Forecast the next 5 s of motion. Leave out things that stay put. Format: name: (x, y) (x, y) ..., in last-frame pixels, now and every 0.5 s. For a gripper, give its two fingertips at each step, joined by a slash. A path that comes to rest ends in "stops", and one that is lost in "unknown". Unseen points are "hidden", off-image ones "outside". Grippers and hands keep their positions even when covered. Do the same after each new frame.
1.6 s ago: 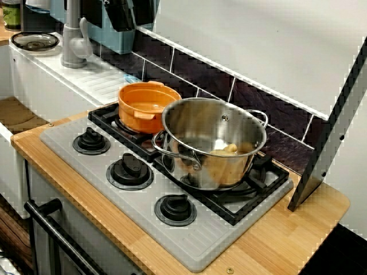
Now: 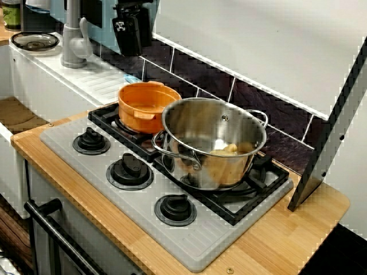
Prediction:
orange pot: (150, 108) (150, 108) (150, 108) (150, 108) (150, 108) (150, 108) (150, 108) (148, 108) (147, 103) (148, 89) (158, 78)
black robot gripper: (131, 56)/(146, 45) (129, 66)/(127, 55) (133, 73)/(115, 60) (126, 76)/(104, 63) (126, 82)/(102, 69) (131, 91)/(107, 77) (132, 105)/(109, 93) (132, 107)/(116, 99) (130, 100)/(121, 94) (134, 85)/(125, 79) (149, 75)/(143, 68)

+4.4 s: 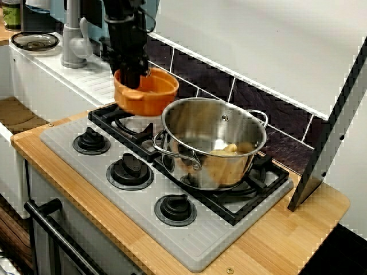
orange pot: (146, 92) (156, 78) (168, 78) (176, 80) (195, 88) (214, 95) (229, 111) (224, 132) (221, 135) stops
large steel pot: (213, 143) (213, 143) (213, 143) (213, 143) (216, 144) (220, 144) (220, 144) (220, 144) stops
yellow toy food: (225, 153) (225, 153) (225, 153) (226, 153) (229, 153) (232, 153) (233, 154) hidden hidden hidden hidden
black robot gripper: (131, 88)/(122, 82) (145, 75)/(139, 68) (164, 75)/(159, 66) (173, 78)/(168, 69) (192, 84)/(187, 74) (210, 90)/(206, 80) (228, 102)/(224, 90) (229, 116)/(229, 101) stops

